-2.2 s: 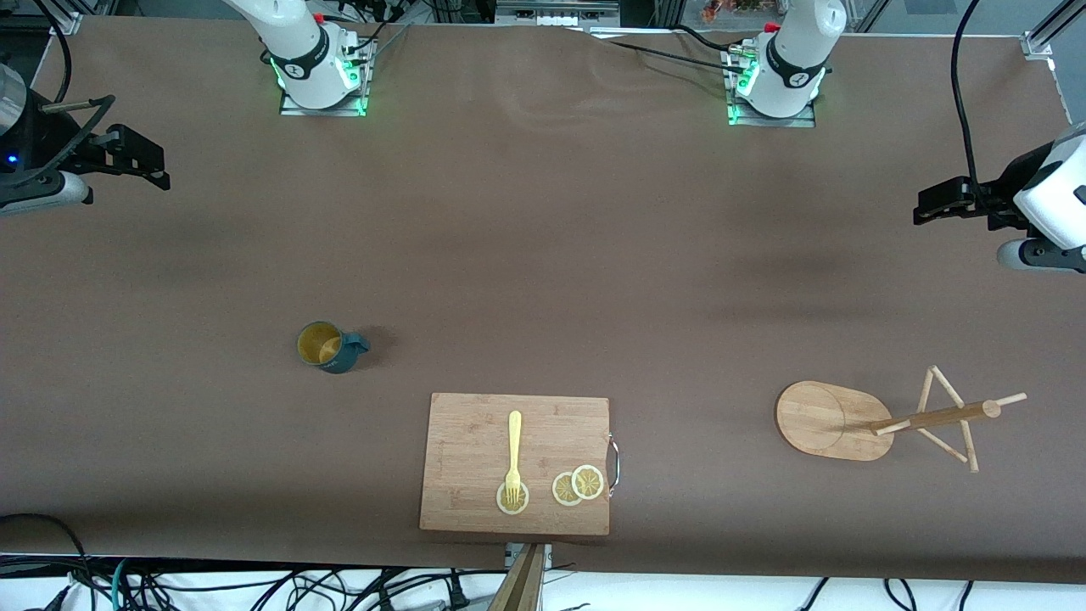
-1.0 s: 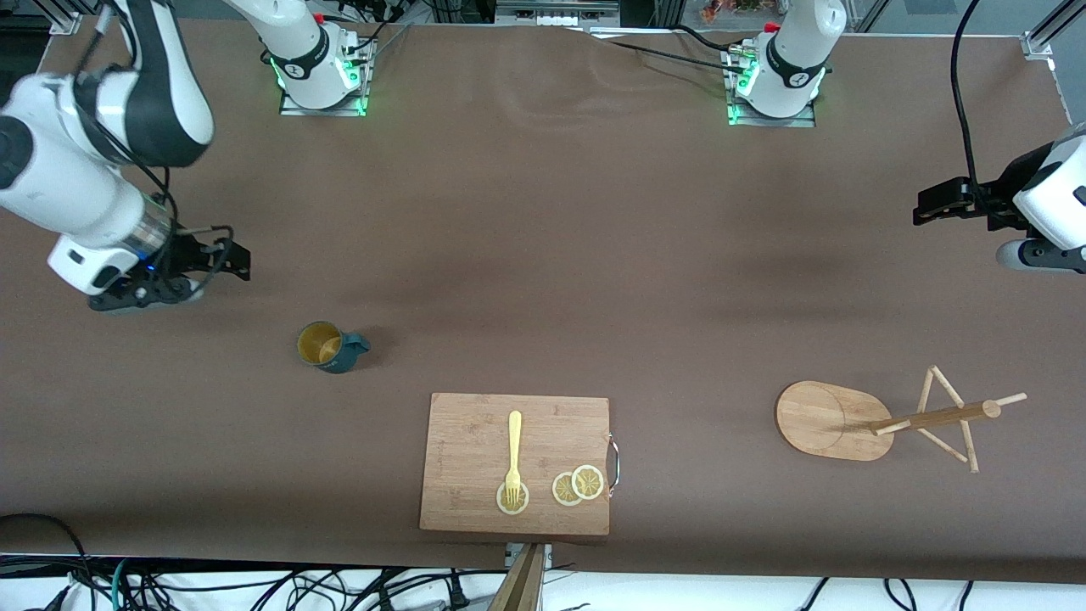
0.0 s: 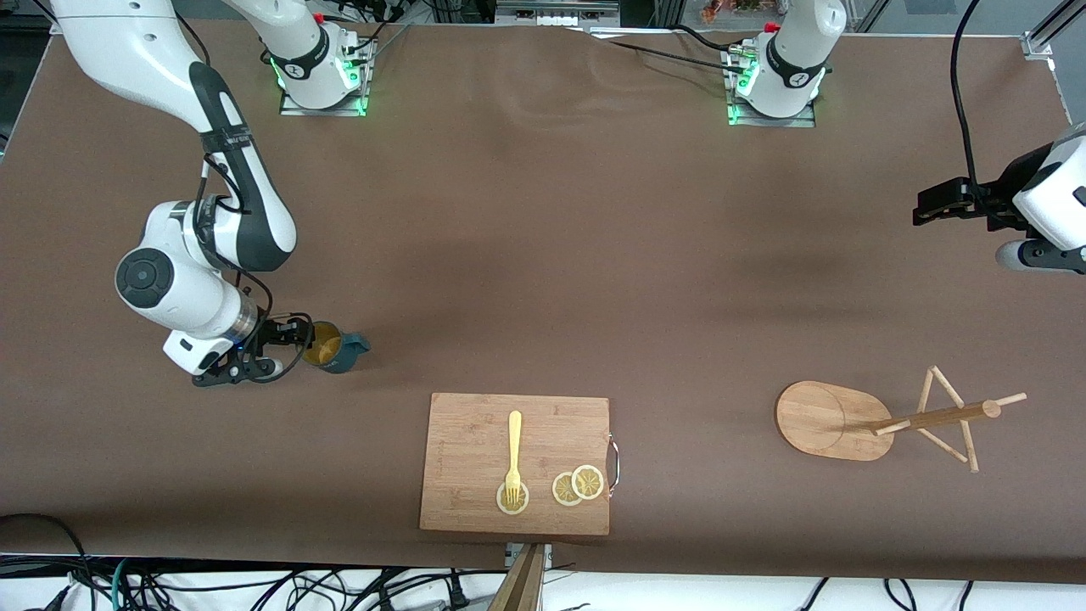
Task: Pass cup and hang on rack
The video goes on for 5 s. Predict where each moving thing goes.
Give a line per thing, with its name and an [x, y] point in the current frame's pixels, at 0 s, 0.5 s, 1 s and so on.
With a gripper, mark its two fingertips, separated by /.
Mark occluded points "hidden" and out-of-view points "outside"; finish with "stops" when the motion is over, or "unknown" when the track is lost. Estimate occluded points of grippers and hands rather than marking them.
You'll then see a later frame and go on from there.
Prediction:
teal mug with yellow interior: [331, 348] [357, 345] [383, 343] [452, 321] [522, 299] [591, 276] stops
robot's left gripper: [917, 217]/[985, 222] [917, 217]/[985, 222] [916, 221]/[983, 226] [915, 221]/[983, 226] [912, 221]/[979, 226] [900, 223]/[967, 230] [864, 218]/[925, 231] [825, 208]/[870, 244] [751, 206]/[779, 258] [721, 233]/[731, 286] [688, 246]/[695, 295]
robot's right gripper: [260, 351]/[305, 343] [303, 350]/[317, 348] [351, 346]/[353, 346] [480, 315]/[482, 315] [566, 275]/[567, 275] [573, 272]/[576, 272] [562, 271]/[583, 273] [489, 283]/[538, 288] [328, 315]/[386, 321] [183, 247]/[244, 251] [127, 207]/[189, 204]

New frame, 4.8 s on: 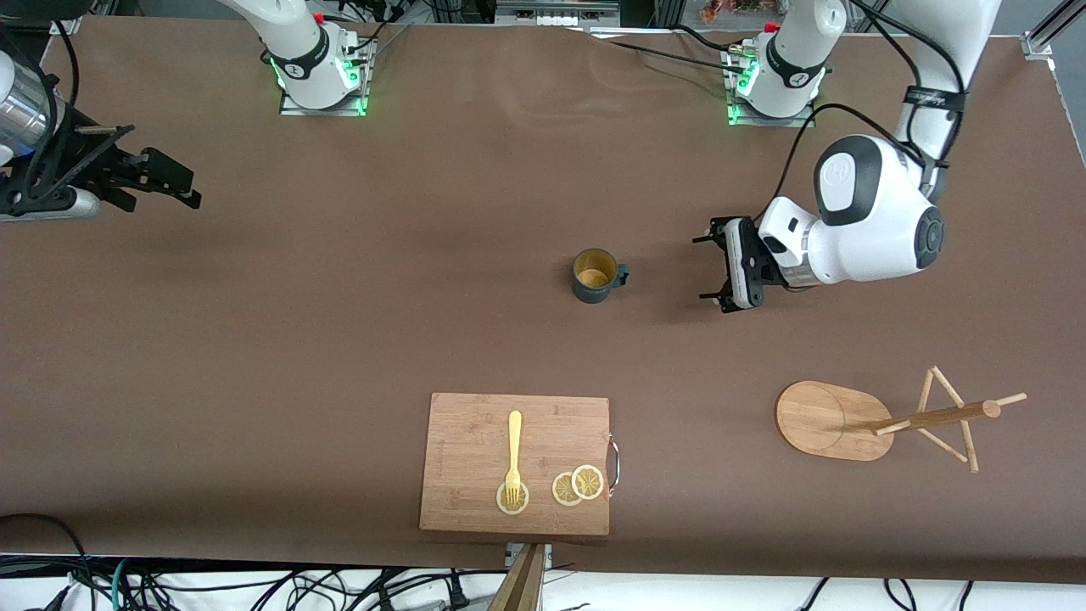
teal mug with yellow interior: [596, 275] [596, 275] [596, 275] [596, 275] [595, 276] [595, 280] [594, 283] [606, 290] [660, 293] [746, 291] [813, 297]
robot's left gripper: [697, 242]/[704, 293] [675, 245]/[682, 292] [654, 251]/[662, 295] [625, 250]/[634, 291] [611, 250]/[620, 291] [608, 265]/[612, 285] [610, 277]/[612, 286] [612, 283]/[615, 293] [666, 277]/[669, 288] [762, 260]/[761, 270] [833, 265]/[828, 271]
robot's right gripper: [137, 207]/[197, 204] [111, 209]/[177, 205] [115, 219]/[183, 214] [113, 226]/[181, 222] stops

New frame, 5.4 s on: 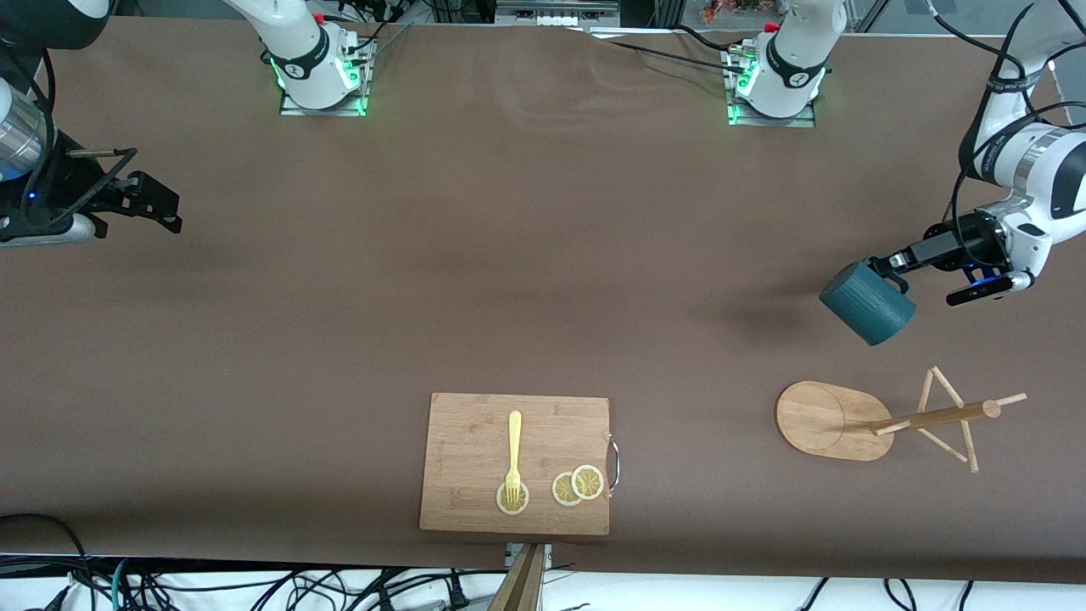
teal mug with yellow interior: [869, 302] [899, 317] [922, 345] [928, 366] [926, 371] stops
robot's left gripper: [874, 269]/[865, 273] [905, 279]/[894, 282] [923, 313]/[911, 316] [928, 334]/[916, 337] [929, 344]/[916, 346] [935, 344]/[908, 348] [938, 317]/[891, 324] [923, 263]/[895, 273] [920, 227]/[923, 245] [912, 230]/[953, 251] [929, 226]/[990, 243]

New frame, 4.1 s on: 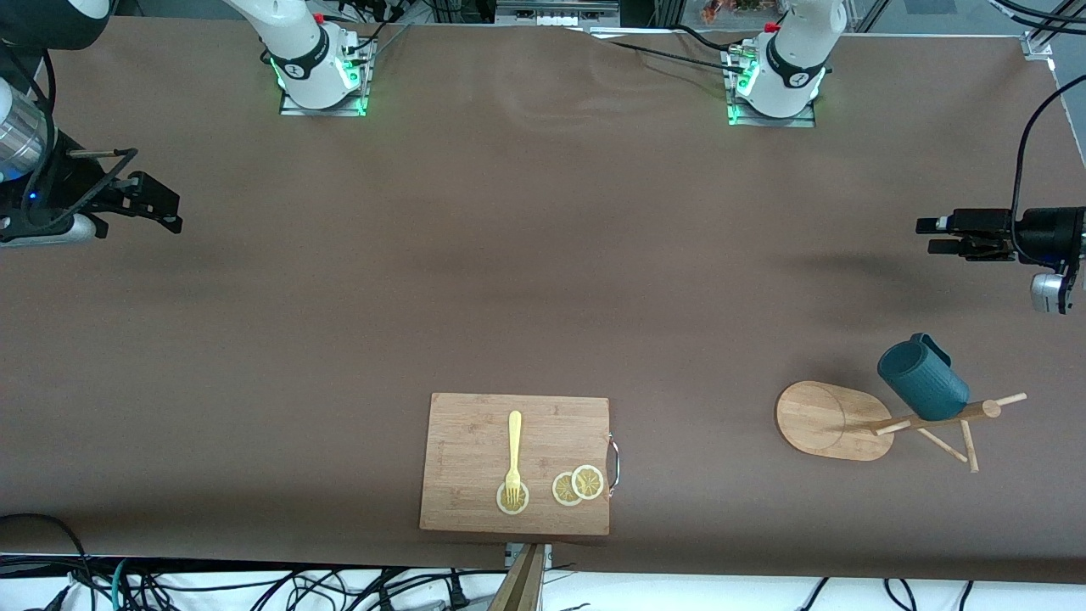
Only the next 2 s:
robot's left gripper: [916, 226]/[927, 245] [917, 231]/[966, 254] [930, 225]/[992, 239] [930, 224]/[995, 235] [923, 195]/[992, 205]

